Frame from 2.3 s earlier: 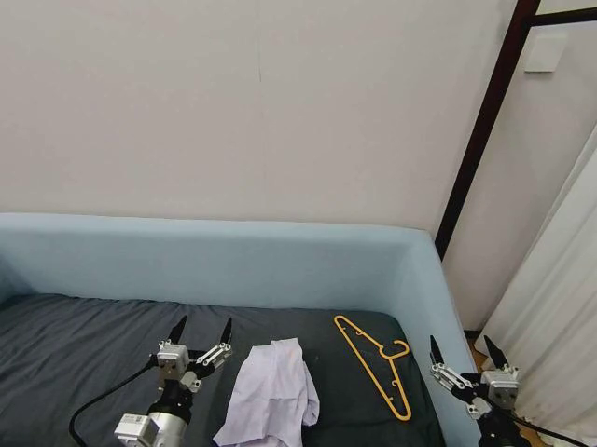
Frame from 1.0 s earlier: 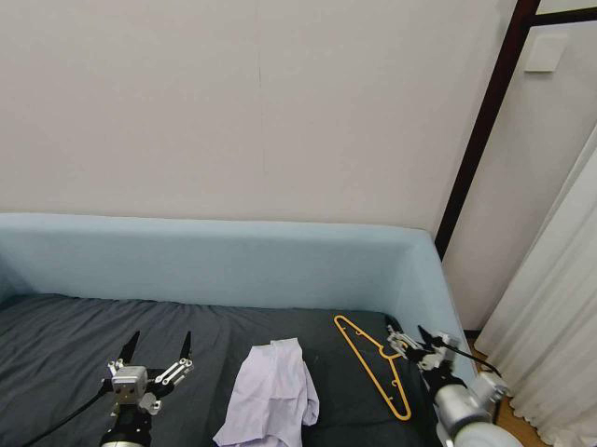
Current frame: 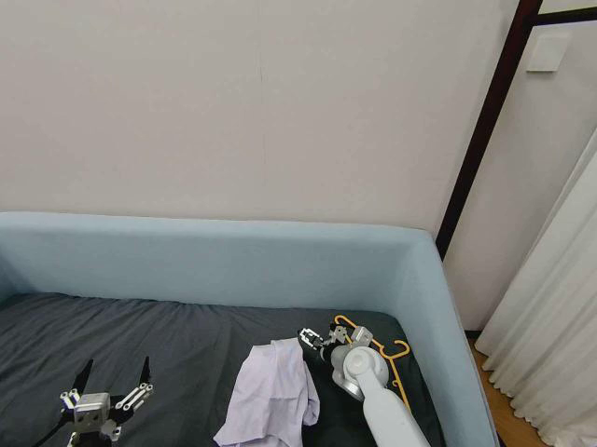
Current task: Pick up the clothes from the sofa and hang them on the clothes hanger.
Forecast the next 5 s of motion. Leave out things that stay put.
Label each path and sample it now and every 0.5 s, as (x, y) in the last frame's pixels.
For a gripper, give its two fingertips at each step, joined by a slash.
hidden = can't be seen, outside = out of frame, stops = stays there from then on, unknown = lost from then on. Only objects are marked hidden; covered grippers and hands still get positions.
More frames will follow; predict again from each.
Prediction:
lavender shirt: (271, 399) (271, 399) (271, 398) (279, 381) (300, 332) (324, 280) (343, 263) (323, 264) (350, 264) (340, 368) (333, 374)
robot's right gripper: (322, 350)/(302, 332) (311, 352)/(297, 342) (298, 352)/(296, 351) (302, 313)/(302, 313) (305, 244)/(305, 244) (342, 180)/(342, 180) (347, 161)/(347, 161) (346, 151)/(346, 151) (365, 162)/(365, 162) (293, 342)/(293, 342) (294, 384)/(287, 386)

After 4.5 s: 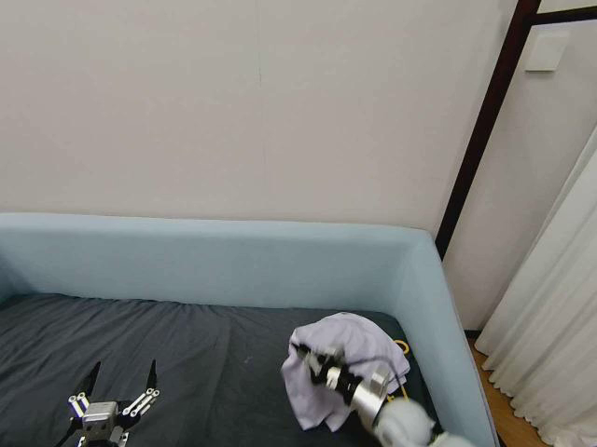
lavender shirt: (340, 368) (333, 374) (332, 375) (332, 375) (332, 375) (332, 375) (330, 374) (346, 327) (362, 279) (395, 277) (368, 340)
robot's left gripper: (100, 366)/(151, 363) (98, 368)/(149, 364) (107, 365)/(156, 362) (111, 362)/(160, 361) (109, 363)/(158, 361) (112, 362)/(161, 361) (111, 363)/(160, 361) (111, 362)/(160, 360) (111, 361)/(161, 359) (112, 365)/(163, 363) (115, 370)/(165, 367)
robot's right gripper: (293, 342)/(293, 342) (294, 384)/(287, 386) (328, 356)/(308, 351) (378, 357)/(350, 347) (387, 357)/(359, 347) (386, 363)/(372, 359) (372, 339)/(372, 339) (366, 234)/(365, 234) (392, 158)/(392, 158) (441, 76)/(441, 76) (340, 230)/(339, 230)

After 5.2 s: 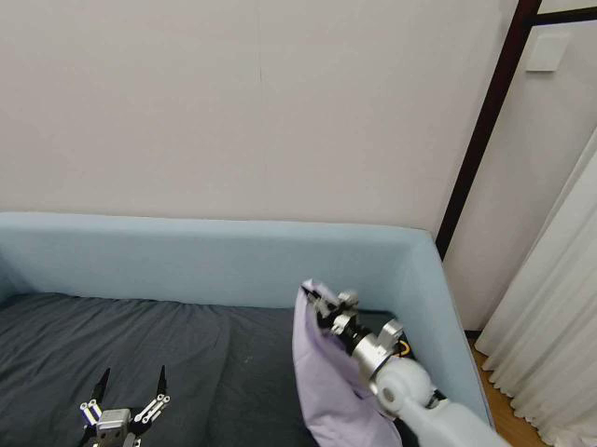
lavender shirt: (341, 382) (333, 386) (329, 386) (325, 388) (323, 388) (323, 388) (325, 386) (327, 384) (330, 381) (350, 338) (376, 277)
robot's left gripper: (108, 373)/(159, 370) (94, 378)/(146, 373) (101, 376)/(151, 372) (106, 375)/(156, 371) (106, 373)/(155, 370) (106, 374)/(154, 370) (106, 376)/(155, 372) (109, 376)/(157, 372) (109, 374)/(157, 370) (117, 366)/(165, 363) (112, 365)/(162, 362)
robot's right gripper: (298, 297)/(298, 297) (247, 355)/(247, 355) (240, 371)/(228, 385) (260, 376)/(246, 412) (277, 339)/(261, 364) (308, 349)/(289, 367) (299, 364)/(288, 376) (293, 374)/(292, 375) (309, 315)/(309, 315) (349, 218)/(349, 218) (414, 138)/(414, 138)

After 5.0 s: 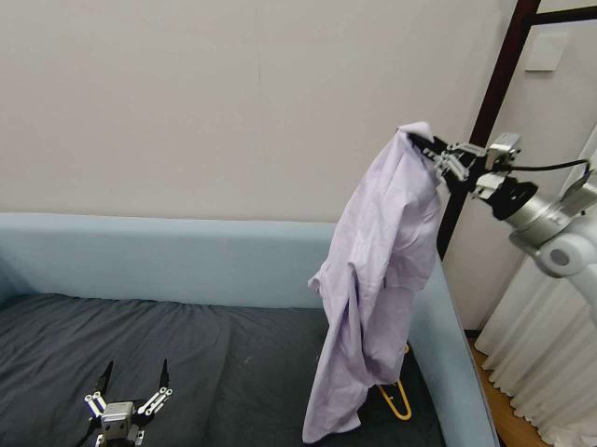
lavender shirt: (376, 277) (386, 280) (329, 377) (326, 381) (324, 382) (324, 382) (324, 382) (323, 380) (325, 344) (326, 291) (312, 270)
robot's left gripper: (112, 365)/(162, 362) (115, 368)/(165, 365) (95, 388)/(147, 383) (89, 391)/(142, 385) (95, 389)/(147, 384) (100, 386)/(150, 380) (96, 388)/(147, 382) (102, 387)/(152, 381) (163, 343)/(202, 341) (207, 312)/(242, 321) (223, 298)/(255, 320)
robot's right gripper: (414, 138)/(414, 138) (387, 173)/(387, 174) (284, 357)/(284, 357) (259, 381)/(252, 388) (301, 361)/(280, 378) (332, 357)/(314, 377) (327, 368)/(320, 376) (303, 349)/(303, 349) (302, 232)/(302, 232) (330, 159)/(329, 159) (317, 120)/(317, 120)

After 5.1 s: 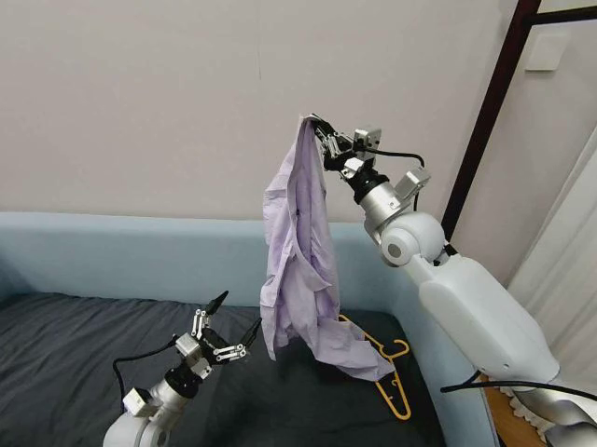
lavender shirt: (309, 265) (308, 268) (315, 270) (317, 274) (318, 278) (320, 282) (319, 284) (317, 282) (313, 278) (309, 273) (305, 265)
robot's left gripper: (228, 294)/(259, 319) (258, 276)/(284, 303) (294, 287)/(322, 308) (306, 284)/(334, 299) (295, 269)/(323, 281) (262, 257)/(290, 265) (264, 262)/(292, 270) (283, 266)/(296, 272) (287, 268)/(287, 268) (263, 228)/(263, 228) (262, 156)/(262, 156)
robot's right gripper: (314, 118)/(313, 118) (321, 128)/(321, 128) (330, 134)/(330, 134) (327, 138)/(327, 138) (328, 144)/(328, 144) (330, 148)/(330, 148) (327, 155)/(327, 155) (326, 160)/(326, 160) (326, 162)/(326, 163) (350, 159)/(350, 159) (367, 130)/(367, 130)

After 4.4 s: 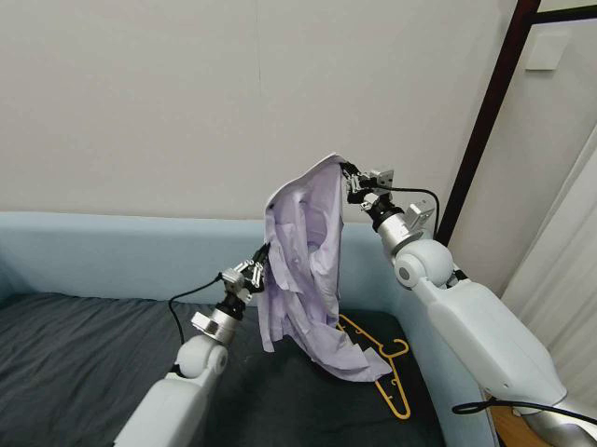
lavender shirt: (310, 275) (306, 267) (302, 259) (301, 292) (301, 309) (300, 310) (300, 310) (300, 311) (300, 311) (299, 306) (299, 294)
robot's left gripper: (266, 242)/(266, 242) (262, 170)/(262, 170) (266, 184)/(266, 184) (262, 270)/(265, 274) (251, 284)/(268, 299) (276, 308)/(304, 337) (287, 309)/(313, 331) (298, 315)/(319, 324) (301, 312)/(308, 315) (287, 308)/(288, 309) (274, 283)/(274, 283)
robot's right gripper: (344, 161)/(344, 161) (363, 134)/(363, 134) (371, 137)/(371, 137) (337, 169)/(337, 169) (333, 167)/(333, 167) (330, 170)/(330, 170) (330, 173)/(330, 173) (330, 173)/(329, 173) (330, 174)/(330, 174) (335, 173)/(335, 173) (351, 170)/(351, 170)

